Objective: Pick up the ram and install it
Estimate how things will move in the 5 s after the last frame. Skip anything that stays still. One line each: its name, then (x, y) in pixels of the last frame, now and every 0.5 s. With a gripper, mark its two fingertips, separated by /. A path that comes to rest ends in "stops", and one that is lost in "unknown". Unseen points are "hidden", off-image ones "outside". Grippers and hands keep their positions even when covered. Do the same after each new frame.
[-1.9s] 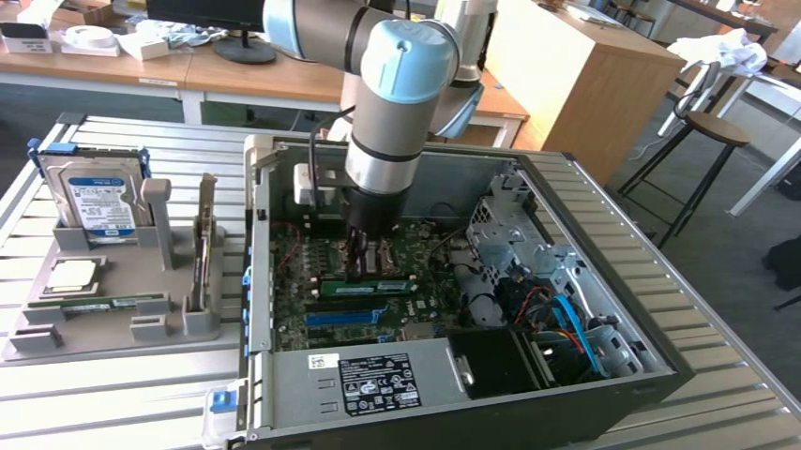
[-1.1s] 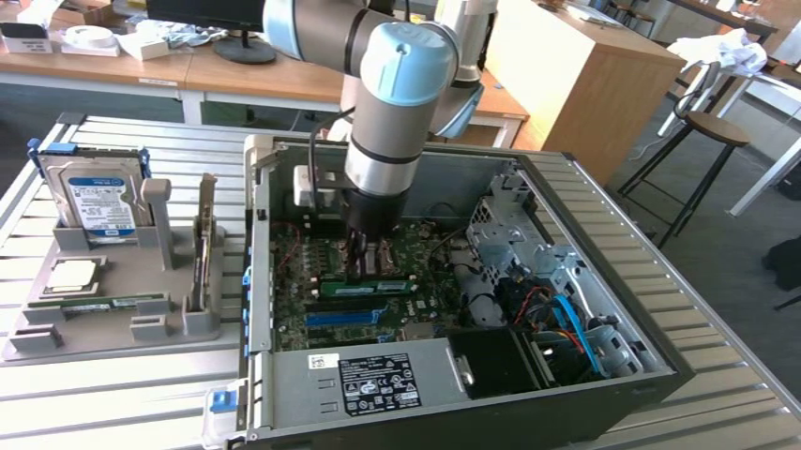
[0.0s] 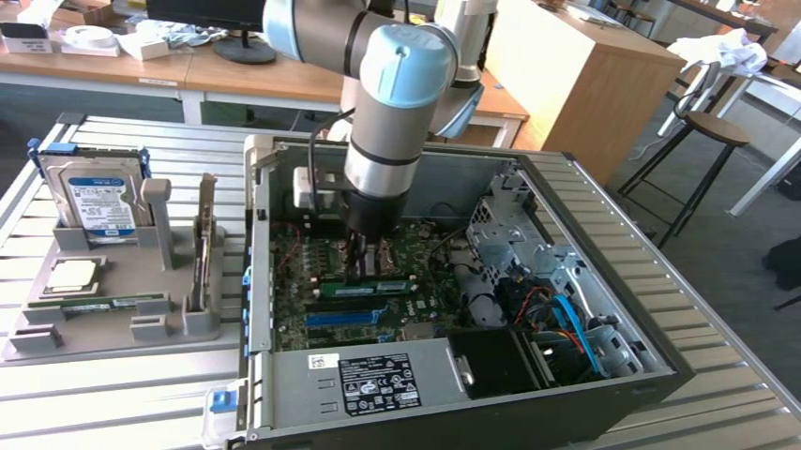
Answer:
gripper: (351, 282)/(351, 282) (351, 282)/(351, 282) (351, 282)/(351, 282) (352, 281)/(352, 281) (353, 274)/(353, 274) (355, 264)/(355, 264) (358, 252)/(358, 253) (361, 240)/(361, 240) (364, 228)/(364, 228) (366, 217)/(366, 217) (368, 208)/(368, 208)

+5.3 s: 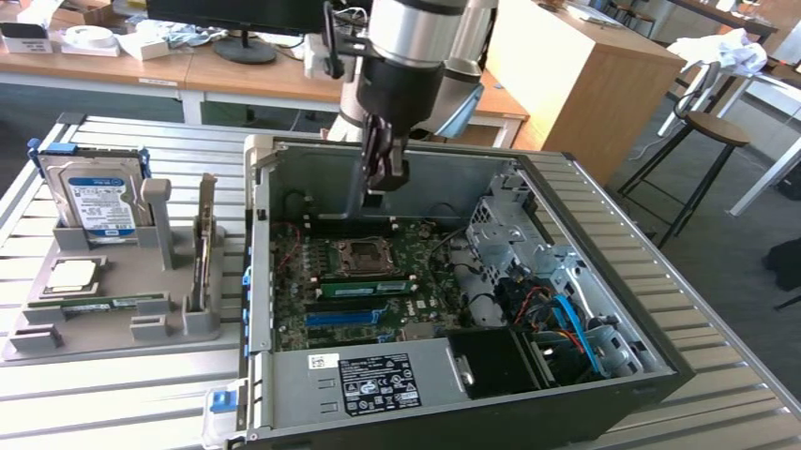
gripper: (369, 203)/(369, 204) (369, 201)/(369, 201) (370, 200)/(370, 201) (379, 201)/(379, 201) (388, 201)/(388, 201) (397, 201)/(397, 201) stops

